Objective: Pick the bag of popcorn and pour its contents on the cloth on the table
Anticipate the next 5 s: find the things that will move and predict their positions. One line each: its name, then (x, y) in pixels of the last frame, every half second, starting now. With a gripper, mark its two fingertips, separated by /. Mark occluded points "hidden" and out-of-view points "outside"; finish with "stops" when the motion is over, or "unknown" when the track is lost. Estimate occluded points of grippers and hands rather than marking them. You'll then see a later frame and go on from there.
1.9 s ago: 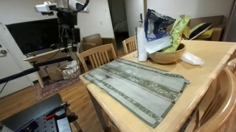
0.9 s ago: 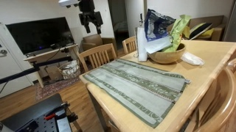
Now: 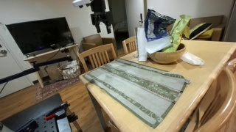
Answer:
gripper: (110, 33)/(100, 33) (127, 28)/(117, 28) (144, 29)/(134, 28) (160, 27)/(149, 27) (161, 27)/(150, 27) (166, 28)/(155, 27) (173, 29)/(161, 28) (179, 30)/(167, 28) (182, 30)/(170, 29) (186, 30)/(174, 29) (184, 31)/(177, 30)

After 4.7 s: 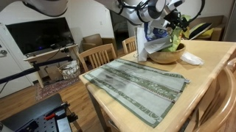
green popcorn bag: (177, 35) (176, 35) (177, 35) (179, 32) (181, 29) (182, 26) (188, 19) (189, 19) (192, 17) (196, 15) (200, 13)
dark blue foil bag: (157, 30) (157, 31) (157, 32) (155, 35) (153, 37) stops
gripper: (186, 30)/(175, 29) (182, 31)/(178, 31) (180, 30)/(180, 30) (180, 17)/(180, 17) (182, 11)/(181, 11) (183, 10)/(183, 10) outside outside outside outside outside

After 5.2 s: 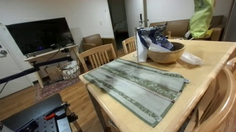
green popcorn bag: (202, 12) (205, 13) (205, 15) (201, 21) (203, 34) (193, 38) (172, 33) (168, 34) (170, 34) (179, 24) (182, 18)
gripper: outside outside outside outside outside (199, 1)/(199, 1) (169, 1)/(169, 1) (168, 3)/(168, 3) (171, 3)/(171, 3) outside outside

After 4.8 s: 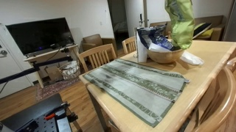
green popcorn bag: (181, 18) (184, 20) (183, 20) (183, 20) (183, 21) (182, 24) (179, 34) (177, 36) (179, 45) (180, 47) (194, 34)
gripper: outside outside outside outside outside outside (180, 4)/(180, 5) (179, 7)/(179, 7) (180, 13)/(179, 13) (177, 27)/(177, 27) (192, 1)/(191, 1)

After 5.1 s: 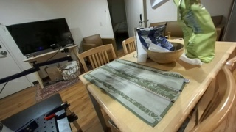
green popcorn bag: (197, 31) (211, 23) (195, 50) (191, 60) (191, 60) (187, 60) (179, 66) (170, 70) (164, 70) (157, 69) (153, 75)
gripper: outside outside (192, 21)/(192, 21) (182, 36)/(182, 36) (182, 36)/(182, 36) (174, 38)/(173, 38) (155, 58)/(155, 58) (142, 67)/(142, 67) (134, 61)/(134, 62) (133, 62)/(129, 64) (137, 60)/(125, 65)

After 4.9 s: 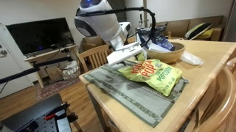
gripper: (137, 60)/(126, 65) (143, 60)/(128, 67) (160, 62)/(142, 67) (160, 63)/(142, 68) (156, 68)/(139, 72) (149, 78)/(133, 81) (148, 82)/(133, 87) (150, 82)/(135, 88) (149, 85)/(134, 92) (158, 77)/(143, 86) (157, 77)/(142, 86)

